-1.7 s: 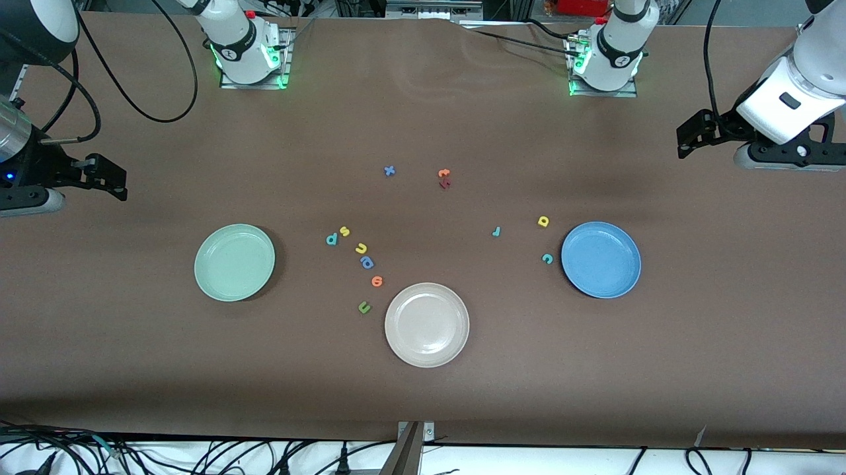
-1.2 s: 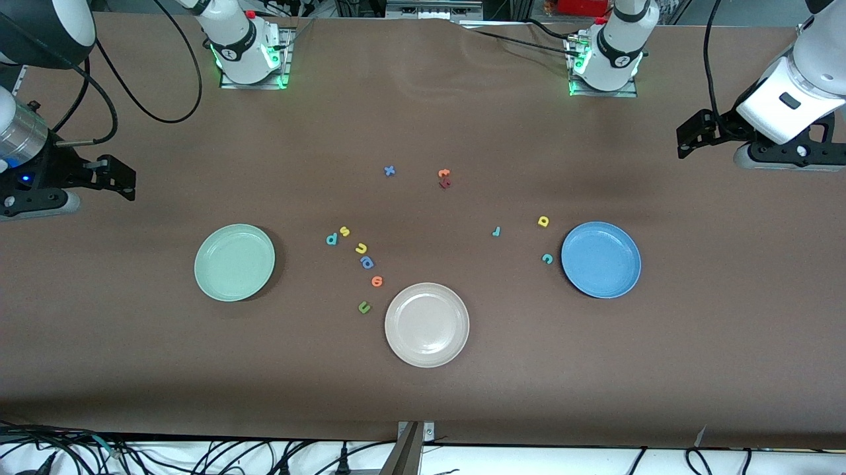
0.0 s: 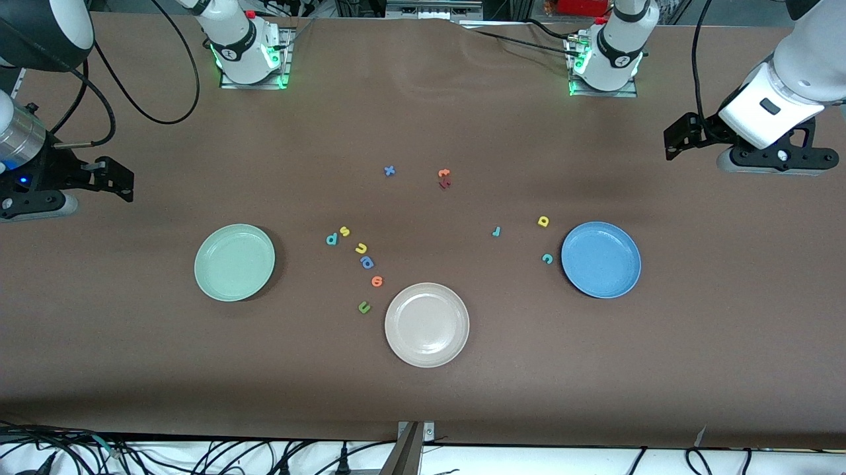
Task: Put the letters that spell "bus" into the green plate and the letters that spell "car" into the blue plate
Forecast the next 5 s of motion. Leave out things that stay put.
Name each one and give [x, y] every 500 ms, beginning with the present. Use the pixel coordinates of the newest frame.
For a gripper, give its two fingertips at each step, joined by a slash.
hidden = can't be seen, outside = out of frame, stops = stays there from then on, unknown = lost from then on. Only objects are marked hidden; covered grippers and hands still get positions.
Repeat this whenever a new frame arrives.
robot's left gripper: [670, 154]/[723, 157] [672, 153]/[725, 155] [681, 149]/[736, 151] [672, 161]/[725, 163] [669, 166]/[721, 168] [669, 167]/[721, 169] [669, 168]/[721, 169] [669, 168]/[721, 169] [670, 168]/[721, 170] [676, 170]/[727, 171] [636, 188]/[684, 187]

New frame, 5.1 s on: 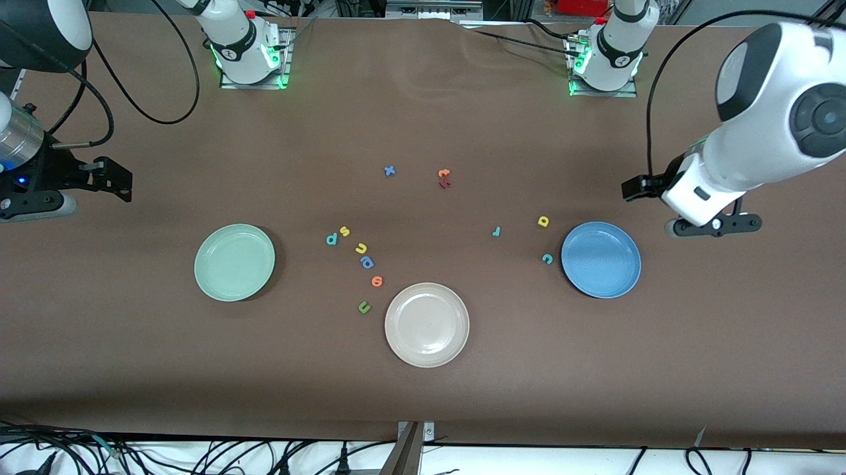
robot's left gripper: [629, 195]/[676, 192] [567, 234]/[605, 219] [538, 251]/[568, 230] [531, 234]/[556, 215] [534, 227]/[550, 214] [535, 225]/[548, 215] [537, 224]/[545, 218] [549, 222]/[558, 215] [592, 245]/[602, 238] [567, 254]/[596, 238] [535, 257]/[570, 249]
robot's right gripper: [70, 204]/[127, 198] [70, 204]/[127, 198] [70, 204]/[128, 197] [77, 206]/[133, 199] [118, 232]/[169, 224] [199, 232]/[243, 230] [265, 225]/[302, 228] [297, 234]/[330, 239] [315, 243]/[345, 248] stops

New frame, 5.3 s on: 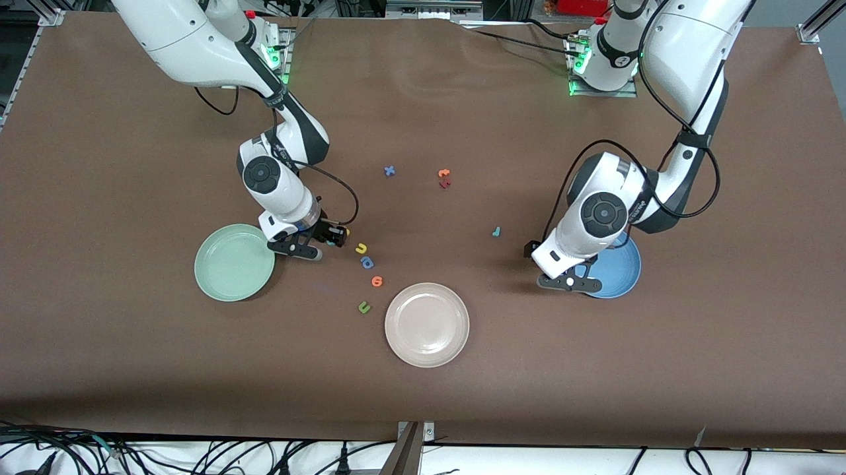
teal letter b: [332, 239] hidden hidden hidden hidden hidden [230, 260] stops
robot's left gripper: [534, 256]/[571, 260] [535, 246]/[564, 269] [538, 242]/[558, 270] [541, 244]/[554, 271] [544, 254]/[551, 267] [557, 258]/[562, 267] [580, 261]/[585, 271] [583, 252]/[595, 278] [542, 241]/[566, 268] [493, 223]/[520, 244] [491, 227]/[509, 241]
robot's right gripper: [323, 241]/[340, 244] [316, 242]/[326, 244] [260, 248]/[272, 248] [215, 258]/[227, 256] [217, 265]/[237, 262] [218, 253]/[254, 253] [296, 225]/[330, 235] [313, 222]/[348, 220] [320, 235]/[350, 217] [331, 247]/[358, 227] [331, 245]/[357, 227]

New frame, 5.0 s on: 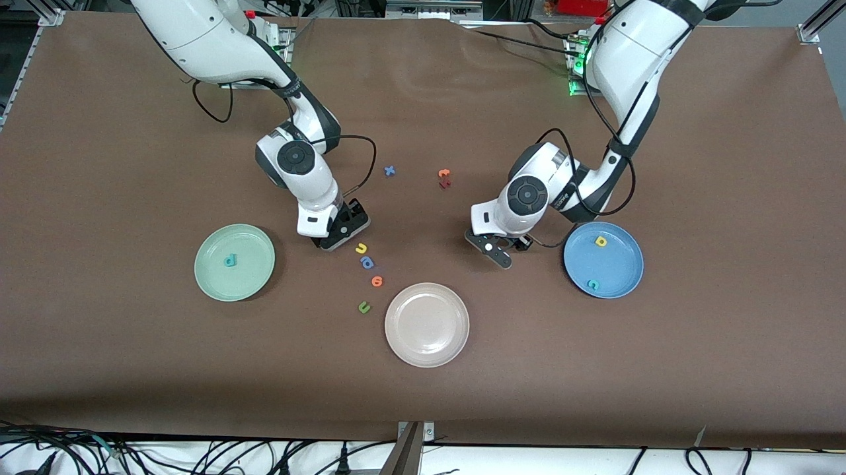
robot's left gripper: [491, 228]/[509, 242] [494, 232]/[500, 237] [519, 245]/[524, 249] [579, 261]/[585, 265] [578, 257]/[605, 274] [605, 238]/[642, 260] [657, 205]/[705, 227] [702, 189]/[750, 203] [687, 185]/[738, 194] [687, 184]/[738, 191] [691, 181]/[743, 188]
robot's right gripper: [331, 245]/[357, 228] [339, 241]/[349, 235] [338, 240]/[346, 236] [309, 246]/[317, 242] [246, 261]/[254, 256] [243, 259]/[252, 255] [238, 261]/[257, 254] [290, 250]/[323, 249] [336, 245]/[368, 246] [344, 247]/[371, 248] [350, 246]/[375, 247]

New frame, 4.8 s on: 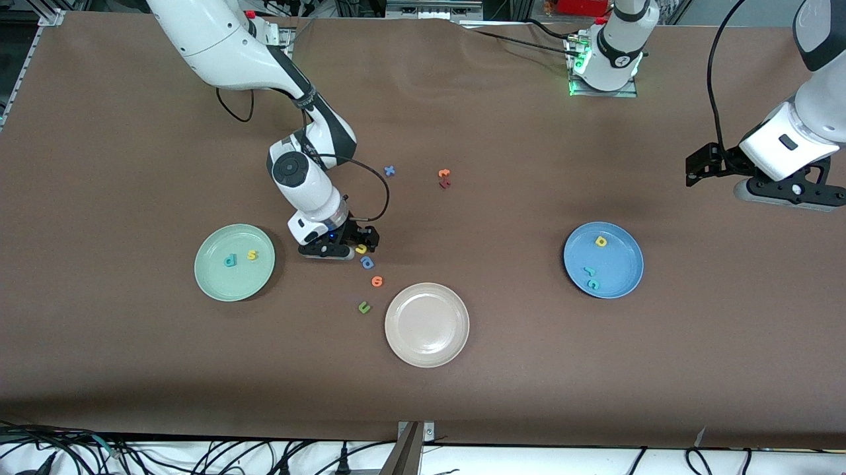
yellow letter u: [361, 248] [361, 248] [361, 248] [361, 248] [361, 250] [346, 255] [326, 261] [302, 267] [276, 272] [251, 278] [242, 280]
robot's left gripper: [690, 181]/[741, 189] [690, 175]/[742, 182] [688, 172]/[740, 180] [675, 169]/[728, 180] [682, 192]/[736, 203] [686, 192]/[740, 202] [687, 183]/[741, 193] [689, 168]/[743, 178] [684, 175]/[738, 180] stops
robot's right gripper: [347, 248]/[373, 249] [351, 246]/[375, 247] [348, 249]/[371, 250] [349, 249]/[370, 251] [358, 251]/[369, 252] [354, 255]/[364, 256] [332, 261]/[343, 261] [269, 273]/[281, 271] [226, 277]/[238, 274] [217, 278]/[249, 270] [169, 256]/[213, 246]

